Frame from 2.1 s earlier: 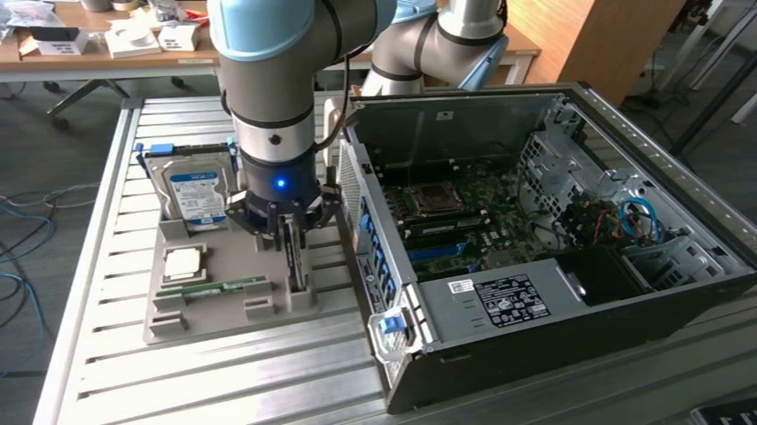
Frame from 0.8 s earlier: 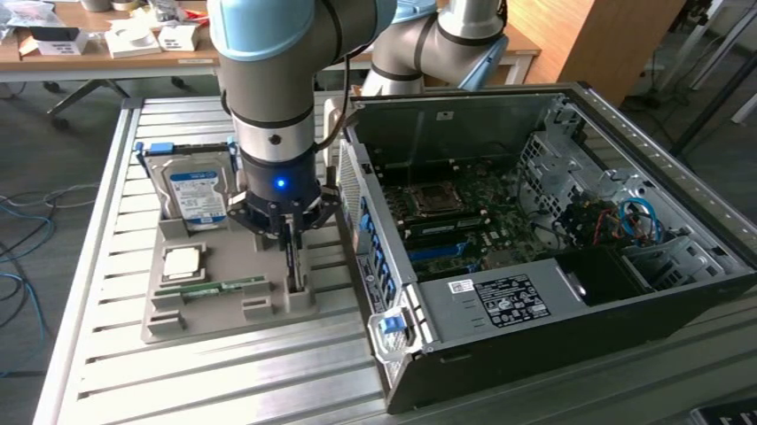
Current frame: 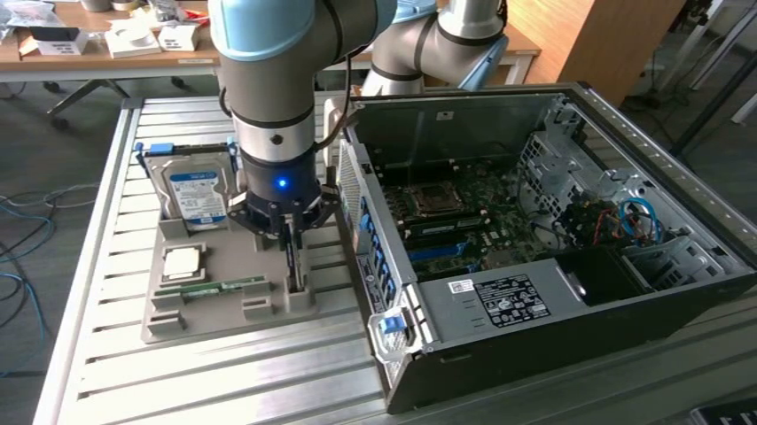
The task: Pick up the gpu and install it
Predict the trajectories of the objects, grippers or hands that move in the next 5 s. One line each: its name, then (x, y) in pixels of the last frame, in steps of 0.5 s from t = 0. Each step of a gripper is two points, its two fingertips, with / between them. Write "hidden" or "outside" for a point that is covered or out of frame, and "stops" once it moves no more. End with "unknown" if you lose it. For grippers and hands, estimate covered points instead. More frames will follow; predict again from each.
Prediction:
graphics card: (291, 250) (291, 248) (291, 245) (291, 243) (291, 239) (290, 232) (289, 225) (287, 217) (287, 209) (286, 200) (286, 191)
gripper: (300, 246)/(288, 247) (300, 246)/(288, 247) (300, 245)/(288, 247) (300, 242)/(287, 244) (299, 237)/(287, 239) (299, 229)/(286, 231) (298, 221)/(285, 223) (297, 212)/(283, 213) (296, 203)/(282, 205) (296, 196)/(281, 198) (295, 188)/(280, 189)

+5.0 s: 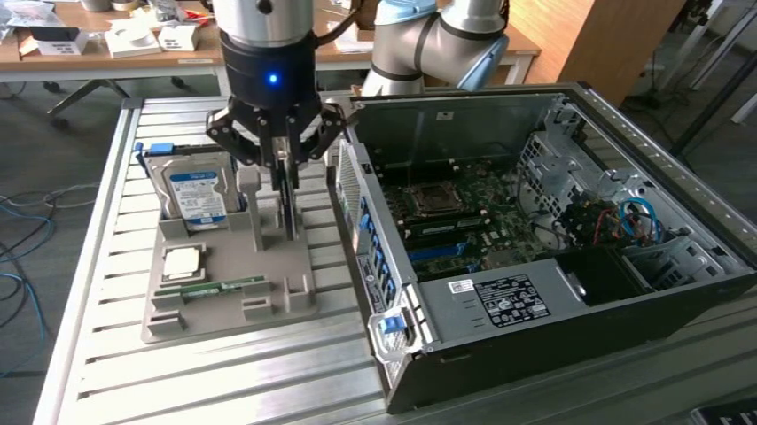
graphics card: (286, 191) (285, 181) (285, 171) (284, 161) (283, 151) (289, 144) (298, 139) (306, 133) (314, 127) (334, 125) (357, 123)
gripper: (295, 188)/(280, 189) (294, 179)/(279, 180) (293, 170)/(278, 171) (292, 157)/(276, 159) (291, 145)/(275, 146) (290, 133)/(273, 135) (293, 121)/(276, 123) (304, 120)/(287, 121) (318, 119)/(301, 120) (338, 117)/(321, 119) (359, 116)/(343, 117)

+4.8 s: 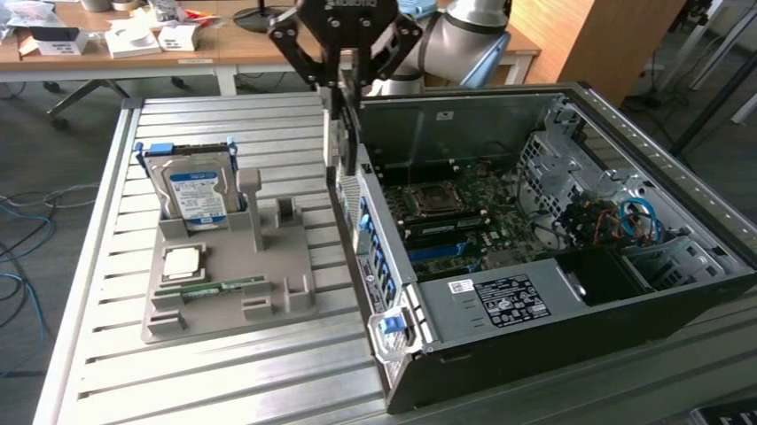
graphics card: (348, 124) (370, 122) (390, 121) (409, 119) (428, 118) (444, 116) (459, 114) (466, 113) stops
gripper: (350, 116)/(334, 117) (372, 114)/(356, 116) (392, 113)/(377, 114) (411, 111)/(396, 112) (429, 109)/(415, 110) (446, 108)/(432, 109) (461, 107)/(447, 108) (469, 106)/(456, 107) stops

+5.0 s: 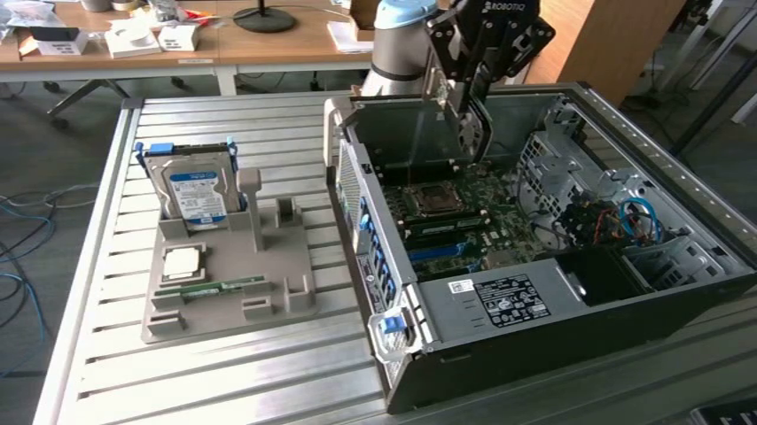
graphics card: (470, 113) (475, 113) (480, 112) (490, 111) (503, 109) (514, 108) (526, 107) (533, 106) (539, 105) stops
gripper: (472, 106)/(459, 106) (478, 105)/(464, 106) (483, 105)/(470, 106) (496, 103)/(482, 104) (509, 102)/(496, 103) (522, 101)/(510, 102) (533, 100)/(521, 101) (542, 99)/(529, 100) (550, 98)/(538, 99) stops

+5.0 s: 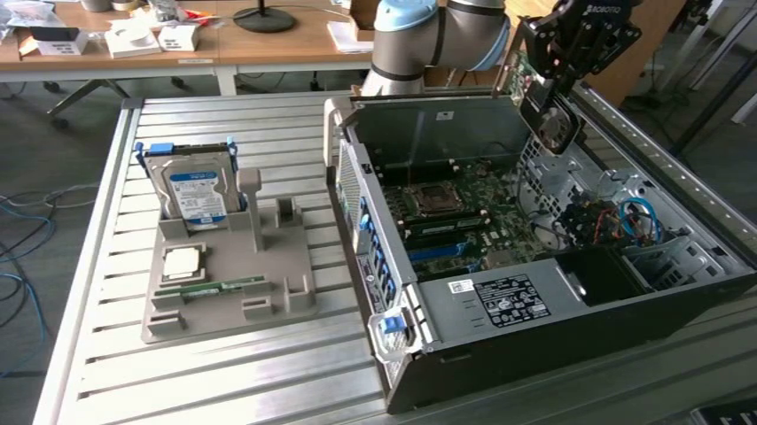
graphics card: (544, 105) (544, 105) (544, 105) (542, 104) (540, 104) (537, 103) (535, 103) (533, 103) stops

